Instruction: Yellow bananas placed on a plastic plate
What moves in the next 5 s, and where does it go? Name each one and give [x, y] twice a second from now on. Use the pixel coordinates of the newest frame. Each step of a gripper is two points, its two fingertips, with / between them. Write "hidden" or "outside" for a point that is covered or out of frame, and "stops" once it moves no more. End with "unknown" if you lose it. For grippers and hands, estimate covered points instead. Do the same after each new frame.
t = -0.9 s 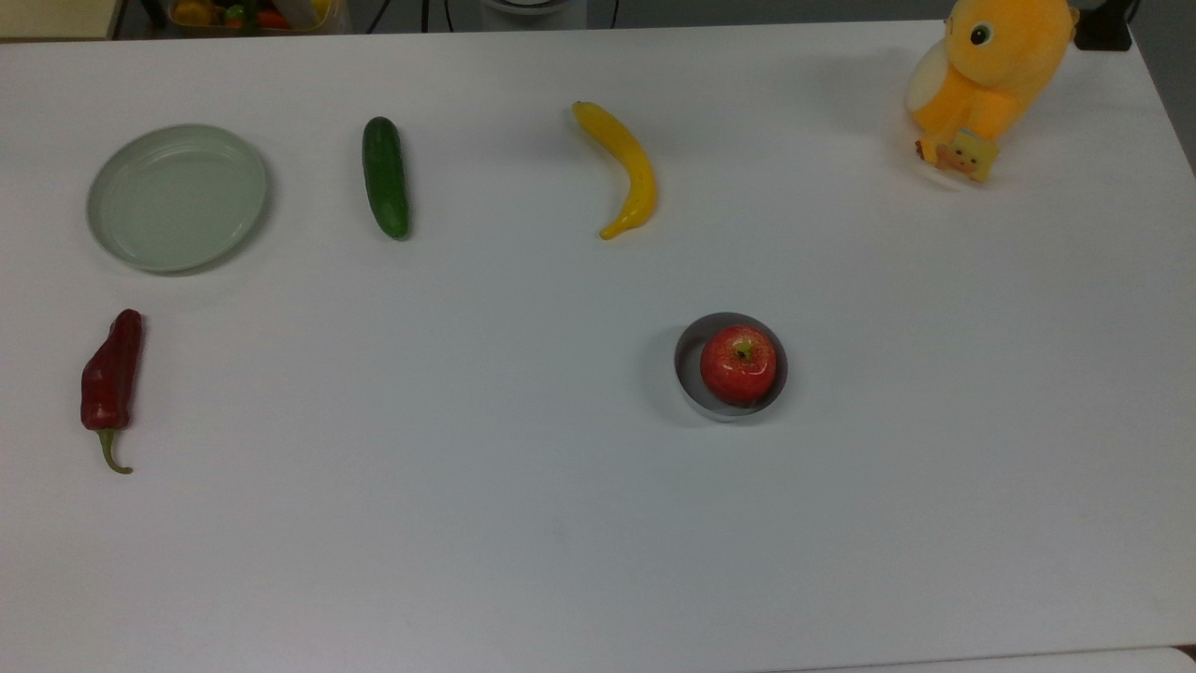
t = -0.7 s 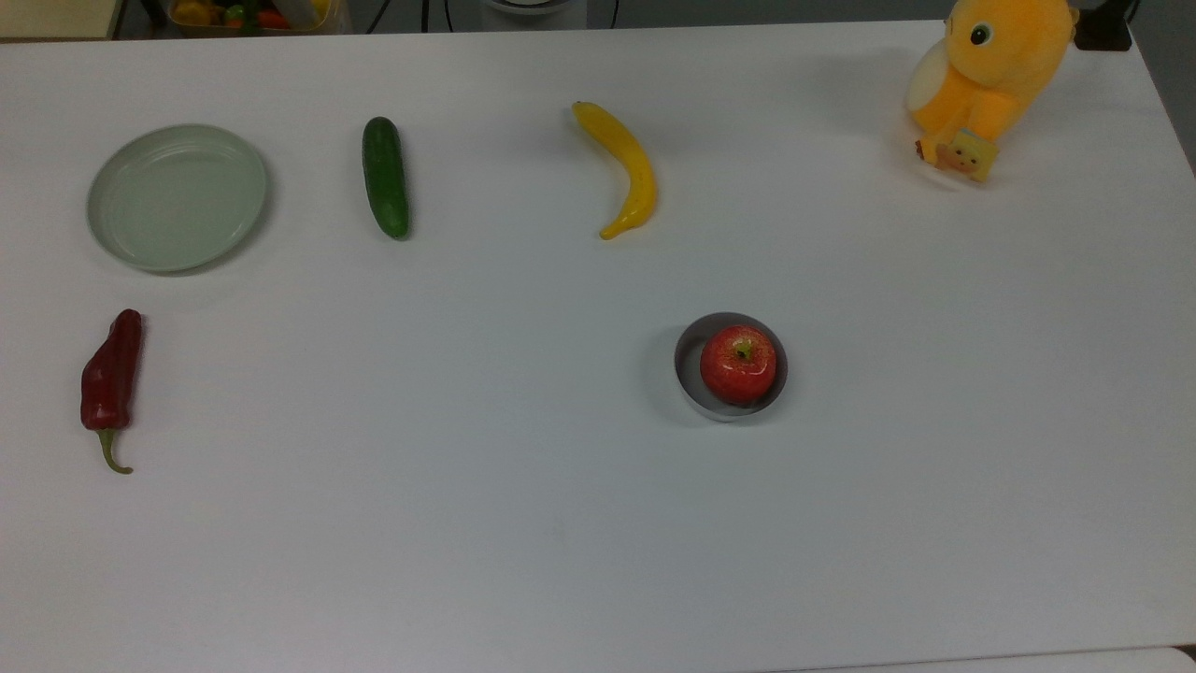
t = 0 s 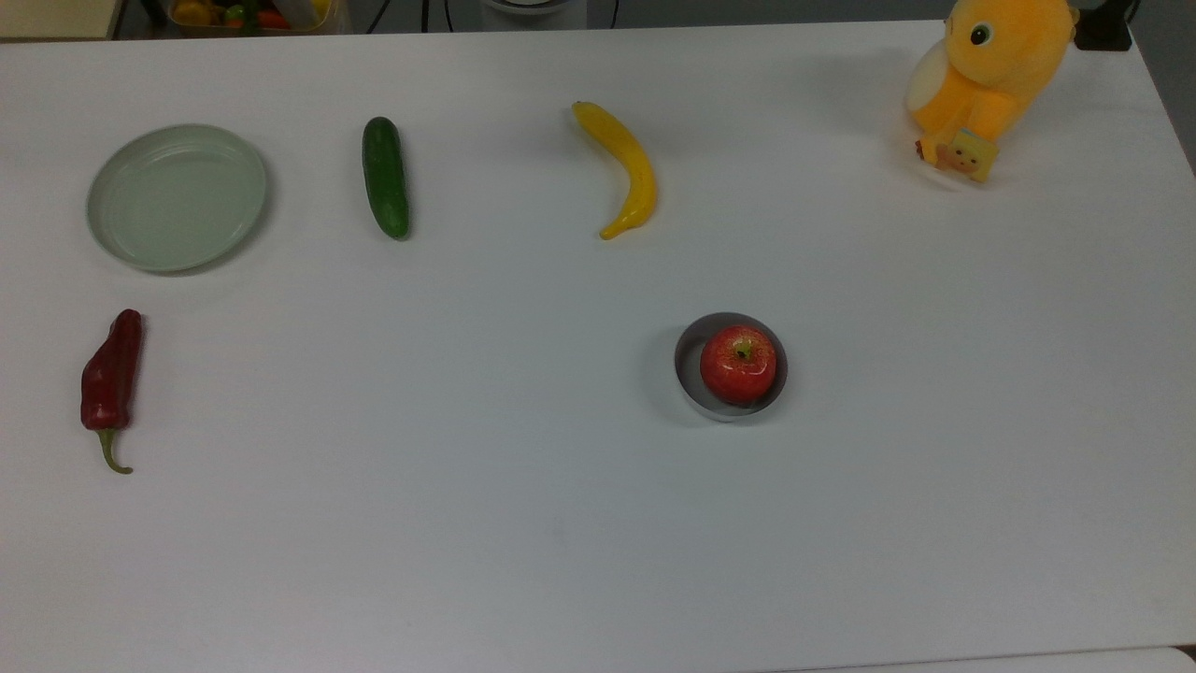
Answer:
yellow banana: [626, 166] [626, 166] [626, 166] [626, 166] [626, 166] [626, 166] [626, 166] [626, 166] [626, 166] [625, 162] [598, 141]
black two-finger robot gripper: outside [402, 34]/[518, 26] [441, 73]/[543, 46] [538, 87]/[624, 50] [581, 108]/[657, 68] [595, 139]/[667, 104] [602, 164]/[669, 132] [603, 177]/[662, 149] [618, 174]/[648, 156] [619, 169]/[647, 154] [591, 136]/[623, 122]

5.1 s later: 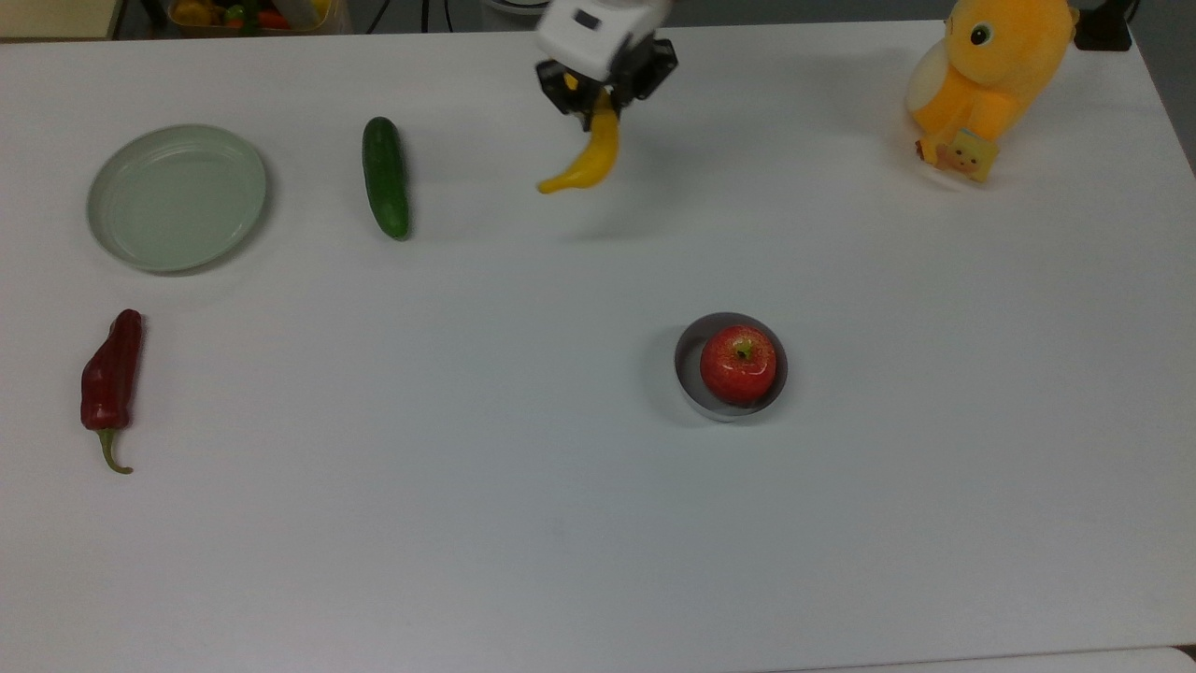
yellow banana: [592, 136] [495, 124] [368, 113] [255, 139] [202, 192] [202, 215] [202, 229] [199, 212] stops
black two-finger robot gripper: [585, 129]/[619, 116] [491, 111]/[528, 103] [368, 96]/[406, 93] [257, 121]/[296, 121] [204, 170]/[243, 174] [202, 190]/[239, 196] [201, 204]/[242, 205] [170, 202]/[254, 195] [151, 142]/[250, 133] outside outside

